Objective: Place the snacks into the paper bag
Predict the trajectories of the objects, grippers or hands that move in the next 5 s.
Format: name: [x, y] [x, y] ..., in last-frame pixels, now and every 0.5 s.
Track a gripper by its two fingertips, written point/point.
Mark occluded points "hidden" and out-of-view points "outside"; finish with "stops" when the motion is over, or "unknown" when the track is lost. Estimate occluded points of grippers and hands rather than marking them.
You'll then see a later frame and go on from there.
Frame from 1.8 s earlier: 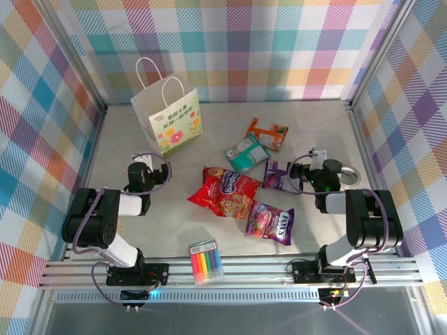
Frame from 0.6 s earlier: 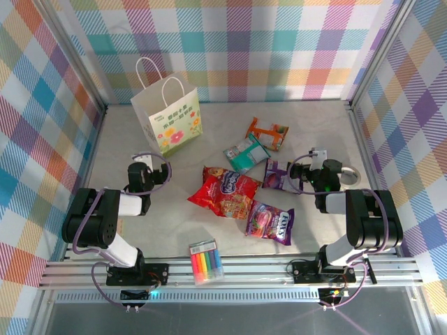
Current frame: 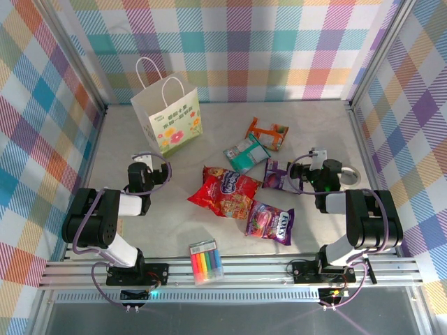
floral paper bag: [168, 115] [168, 115] [168, 115] [168, 115] [168, 115] [168, 115] [167, 117] [167, 125] [168, 138] [170, 144] [173, 143]
robot's left gripper: [142, 165]/[165, 163] [141, 158]/[164, 156] [133, 140]/[158, 138] [122, 130]/[148, 127] [143, 117]/[167, 116] [151, 103]/[169, 103] [161, 103]/[165, 103] [160, 106]/[160, 106] [163, 122]/[163, 122] [170, 137]/[171, 137] [181, 136]/[181, 136]
robot's right gripper: [292, 161]/[313, 160] [294, 154]/[316, 154] [299, 143]/[322, 145] [297, 136]/[321, 137] [289, 144]/[313, 144] [288, 143]/[311, 143] [287, 145]/[310, 144] [286, 146]/[309, 145] [287, 149]/[310, 149] [286, 151]/[309, 152] [283, 154]/[306, 156]

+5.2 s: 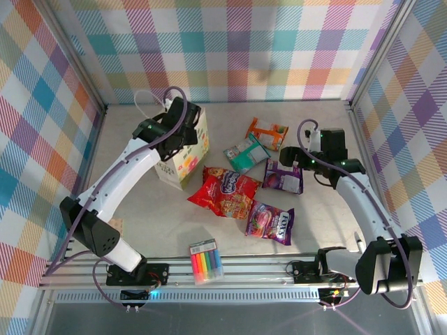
robot's left gripper: [179, 133]/[186, 132] [171, 133]/[188, 132] [153, 133]/[175, 132] [131, 138]/[153, 134] [132, 135]/[154, 130] [137, 128]/[156, 124] [149, 125]/[159, 123] [152, 127]/[157, 126] [153, 137]/[155, 136] [155, 141]/[159, 140] [153, 146]/[159, 144]
robot's right gripper: [282, 155]/[304, 158] [281, 154]/[303, 156] [282, 151]/[305, 153] [283, 145]/[306, 146] [282, 143]/[304, 146] [281, 141]/[304, 144] [278, 142]/[300, 145] [277, 142]/[300, 145] [277, 148]/[299, 150] stops

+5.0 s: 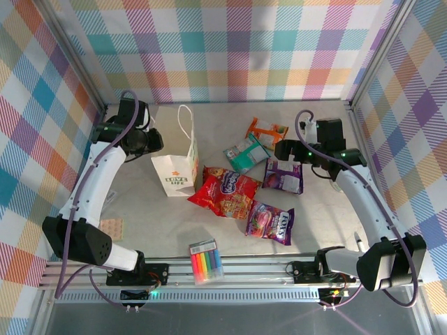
robot's left gripper: [152, 146]/[159, 144] [148, 146]/[159, 143] [147, 146]/[163, 143] [145, 143]/[162, 140] [148, 147]/[155, 145] [158, 147]/[159, 147] [154, 146]/[167, 147] [152, 138]/[170, 141] [142, 133]/[161, 133] [140, 127]/[150, 123] [144, 129]/[145, 128]
robot's right gripper: [277, 149]/[300, 151] [278, 150]/[301, 152] [285, 154]/[310, 157] [288, 156]/[313, 159] [288, 155]/[313, 158] [289, 154]/[314, 157] [289, 154]/[314, 157] [289, 154]/[314, 157] [289, 154]/[314, 157] [289, 154]/[314, 157] [290, 157]/[315, 160]

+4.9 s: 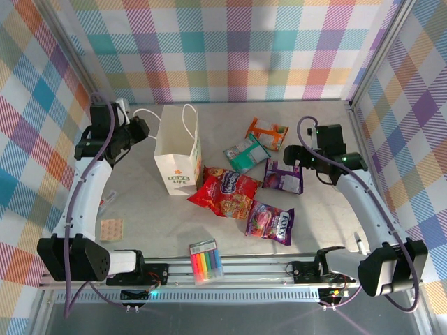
purple snack packet with white label: [284, 177] [284, 177] [284, 177] [284, 177] [284, 177] [285, 177] [287, 177] [289, 175] [291, 169] [285, 159] [278, 149]
robot's left gripper: [143, 127]/[145, 126] [146, 134]/[146, 134] [145, 135]/[145, 135] [144, 135]/[144, 135] [144, 136]/[144, 136] [145, 138]/[145, 138] [145, 139]/[146, 138] [146, 139]/[147, 139] stops
robot's right gripper: [289, 155]/[314, 158] [291, 164]/[315, 170] [291, 169]/[312, 180] [285, 172]/[302, 183] [284, 173]/[298, 183] [286, 176]/[295, 183] [290, 178]/[295, 182] [294, 177]/[297, 179] [294, 171]/[297, 172] [288, 159]/[291, 160] [283, 150]/[286, 150]

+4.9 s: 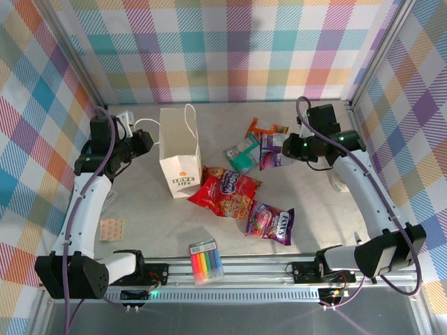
purple snack packet with white label: [279, 150] [265, 140] [241, 130] [211, 129] [180, 128] [162, 127] [155, 128] [149, 129] [153, 129] [166, 129] [176, 129]
robot's right gripper: [284, 150]/[287, 151] [271, 140]/[272, 140] [248, 130]/[250, 129] [214, 127]/[215, 126] [190, 126]/[191, 125] [170, 129]/[171, 129] [158, 135]/[158, 134] [154, 131]/[155, 131] [166, 124]/[167, 124] [176, 126]/[177, 126] [185, 128]/[186, 127]

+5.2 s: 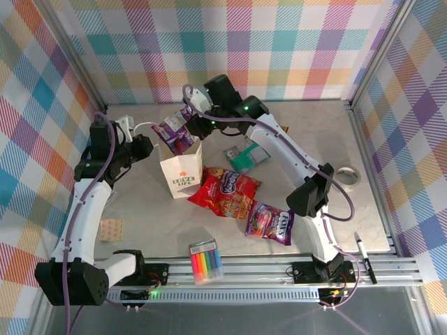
purple snack packet with white label: [177, 129] [182, 130] [182, 134] [184, 142] [186, 148] hidden hidden [184, 164] stops
robot's right gripper: [187, 128]/[188, 127] [192, 129]/[193, 128] [193, 135]/[194, 133] [194, 142]/[195, 140] [192, 148]/[193, 144] [184, 150]/[189, 137] [185, 140]/[193, 124] [192, 144]/[203, 126] [224, 139]/[243, 124] [262, 148]/[286, 146] [264, 165]/[287, 173]

